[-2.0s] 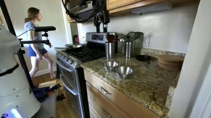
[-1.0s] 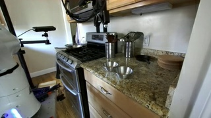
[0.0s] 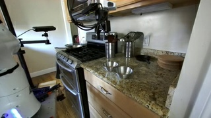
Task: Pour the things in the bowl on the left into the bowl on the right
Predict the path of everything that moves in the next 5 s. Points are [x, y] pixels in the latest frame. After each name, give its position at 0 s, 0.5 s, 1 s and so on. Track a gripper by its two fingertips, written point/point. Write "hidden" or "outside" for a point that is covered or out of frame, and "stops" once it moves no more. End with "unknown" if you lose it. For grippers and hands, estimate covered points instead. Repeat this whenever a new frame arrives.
gripper: [106, 40]/[99, 39] [107, 46]/[100, 45] [108, 50]/[101, 49] [108, 53]/[101, 52] [108, 57]/[101, 55] [108, 60]/[101, 58] [107, 61]/[101, 59] [108, 62]/[103, 60] [109, 64]/[103, 62] [109, 66]/[103, 64] [108, 67]/[104, 65]

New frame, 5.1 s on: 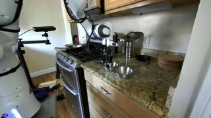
gripper: [108, 67]/[104, 65] [107, 67]/[106, 66] [108, 65]/[107, 65] [110, 64]/[109, 64] [113, 62]/[112, 62] [113, 61]/[112, 61] [110, 64]/[109, 63] [111, 64]/[108, 64] [113, 63]/[107, 62] [113, 63]/[107, 63] [113, 65]/[106, 65]

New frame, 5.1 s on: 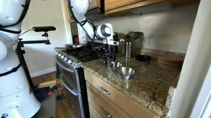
steel bowl with chickpeas: [114, 67] [114, 67] [115, 66] [116, 65] [118, 62] [118, 59] [117, 59] [117, 57] [118, 57] [119, 57] [120, 58]
gripper: [112, 66]/[107, 65] [111, 67]/[108, 66] [111, 66]/[110, 66] [111, 65]/[111, 65] [114, 61]/[114, 61] [114, 59]/[114, 59] [113, 58]/[113, 58] [113, 56]/[113, 56] [113, 56]/[113, 56] [114, 57]/[113, 57] [115, 57]/[114, 57]

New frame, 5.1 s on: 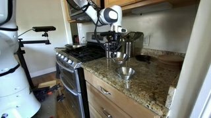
steel bowl with chickpeas: [120, 58] [121, 59] [121, 60] [123, 60] [124, 58] [124, 56] [124, 55] [122, 56] [121, 56] [121, 57] [122, 58]
gripper: [115, 57]/[115, 57] [116, 57]/[116, 56] [117, 59]/[116, 59] [118, 58]/[118, 58] [120, 57]/[120, 57] [120, 54]/[120, 54] [119, 53]/[119, 53] [119, 54]/[118, 54] [118, 53]/[117, 53] [118, 55]/[117, 54] [119, 56]/[118, 55]

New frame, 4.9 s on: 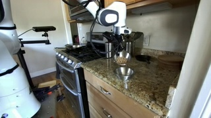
steel bowl with chickpeas: [122, 58] [123, 58] [123, 58] [124, 59] [125, 59] [125, 59] [125, 60] [126, 59] [126, 58] [126, 57] [124, 57]
gripper: [118, 55]/[118, 55] [119, 55]/[118, 55] [119, 55]/[119, 55] [120, 56]/[120, 55] [121, 55]/[120, 55] [121, 55]/[120, 55] [121, 56]/[121, 56] [122, 55]/[122, 55] [123, 54]/[122, 53] [122, 53]/[122, 53] [120, 53]/[120, 52]

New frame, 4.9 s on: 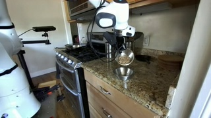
steel bowl with chickpeas: [125, 57] [121, 56] [120, 57] [121, 57] [122, 57] [124, 56] [125, 56] [126, 56] [126, 56] [125, 57] [125, 58]

